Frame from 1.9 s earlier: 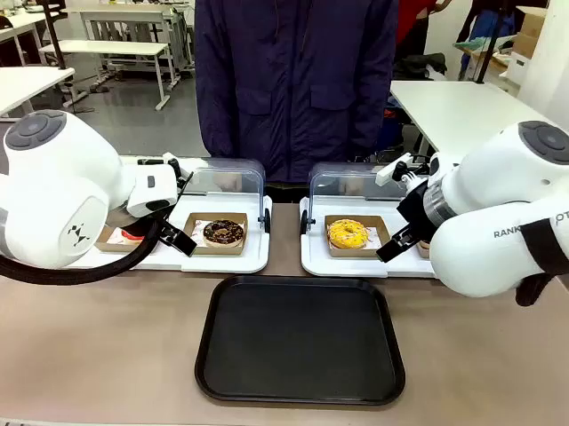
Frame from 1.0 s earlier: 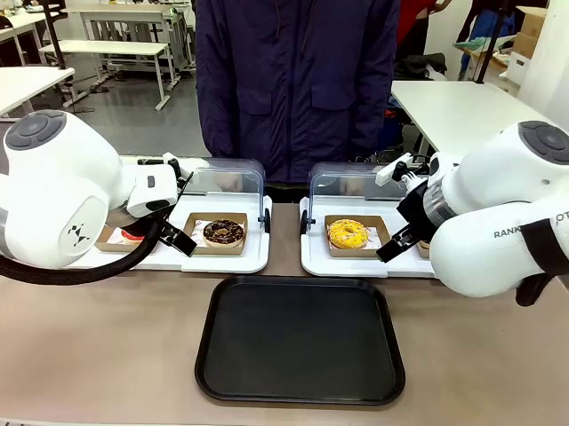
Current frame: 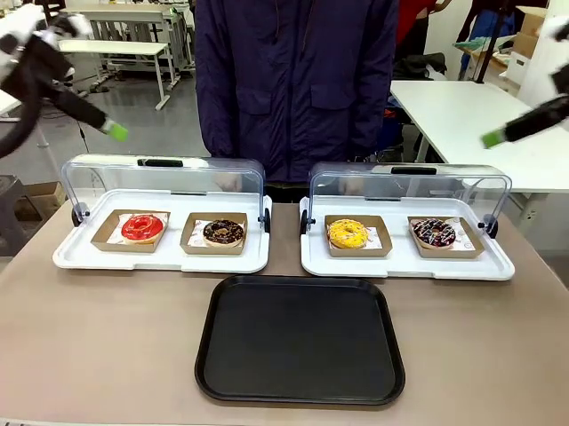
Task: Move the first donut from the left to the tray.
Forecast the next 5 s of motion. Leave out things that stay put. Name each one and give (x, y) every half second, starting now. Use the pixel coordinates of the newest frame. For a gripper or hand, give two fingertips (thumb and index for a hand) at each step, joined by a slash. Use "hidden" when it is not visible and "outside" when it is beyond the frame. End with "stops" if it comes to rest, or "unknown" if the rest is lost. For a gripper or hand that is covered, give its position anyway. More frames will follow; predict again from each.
robot's left gripper: (121, 139)/(109, 131) (52, 143)/(59, 137) (54, 144)/(61, 138) (29, 143)/(43, 141) stops
robot's right gripper: (518, 130)/(493, 142) outside/(561, 169) outside/(562, 169) outside outside stops

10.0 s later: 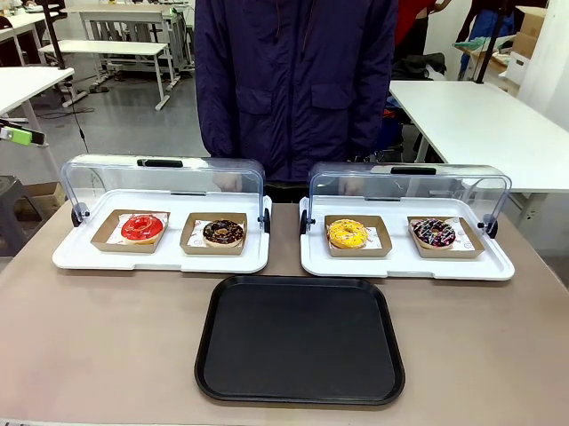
hand on the left: (238, 189)/(230, 194) (238, 189)/(230, 194) (228, 186)/(220, 193) (202, 176)/(195, 187) (155, 156)/(148, 174) (117, 139)/(109, 163) stops
robot's left gripper: (31, 143)/(45, 140) (31, 143)/(45, 140) (31, 143)/(45, 140) (31, 143)/(45, 140) (31, 143)/(45, 140) (31, 143)/(45, 140) (31, 143)/(45, 140) (40, 151)/(52, 140) (64, 193)/(80, 164) (90, 228)/(104, 196) (89, 229)/(103, 197)

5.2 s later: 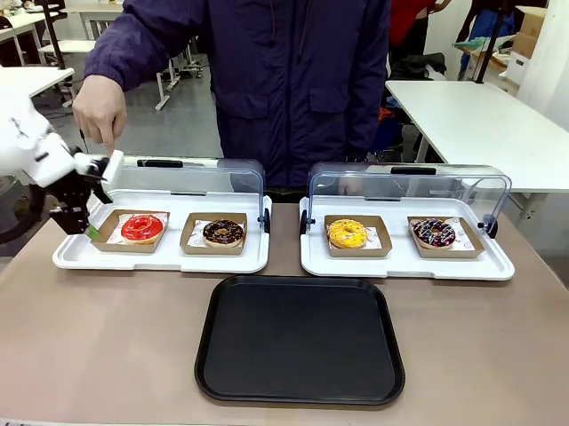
red donut in cardboard box: (132, 231) (132, 231) (132, 231) (133, 231) (134, 230) (135, 227) (135, 226) (134, 210) (149, 205) (176, 213) (196, 223)
hand on the left: (117, 136)/(111, 163) (117, 136)/(111, 163) (117, 136)/(111, 163) (117, 136)/(111, 163) (117, 136)/(111, 163) (118, 136)/(111, 163) (119, 136)/(112, 163) (120, 136)/(113, 163) (121, 136)/(114, 163) (123, 136)/(116, 163) (146, 147)/(141, 170)
robot's left gripper: (96, 236)/(111, 205) (97, 246)/(113, 216) (95, 256)/(111, 228) (105, 249)/(111, 239) (107, 247)/(109, 244) (108, 247)/(108, 246) (108, 246)/(109, 246) (108, 233)/(108, 232) (111, 217)/(111, 216) (140, 236)/(140, 235) (160, 246)/(160, 246)

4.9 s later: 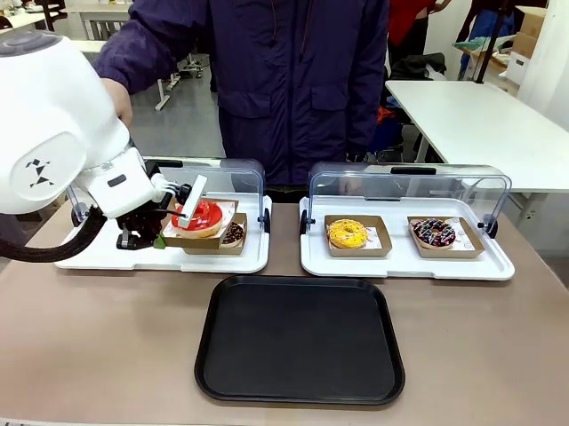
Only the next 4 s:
red donut in cardboard box: (196, 223) (195, 223) (241, 236) (268, 274) (294, 312) (301, 321) stops
hand on the left: (127, 138)/(124, 164) (220, 184)/(212, 192) (225, 186)/(216, 193) (232, 187)/(224, 193) (239, 187)/(231, 193) (238, 187)/(230, 193) (238, 187)/(230, 193) outside outside
robot's left gripper: (161, 244)/(161, 244) (161, 245)/(161, 244) (209, 265)/(210, 265) (252, 321)/(252, 320) (272, 348)/(272, 347) (279, 365)/(282, 347) (280, 352)/(283, 318) (255, 306)/(259, 258) (255, 310)/(261, 260)

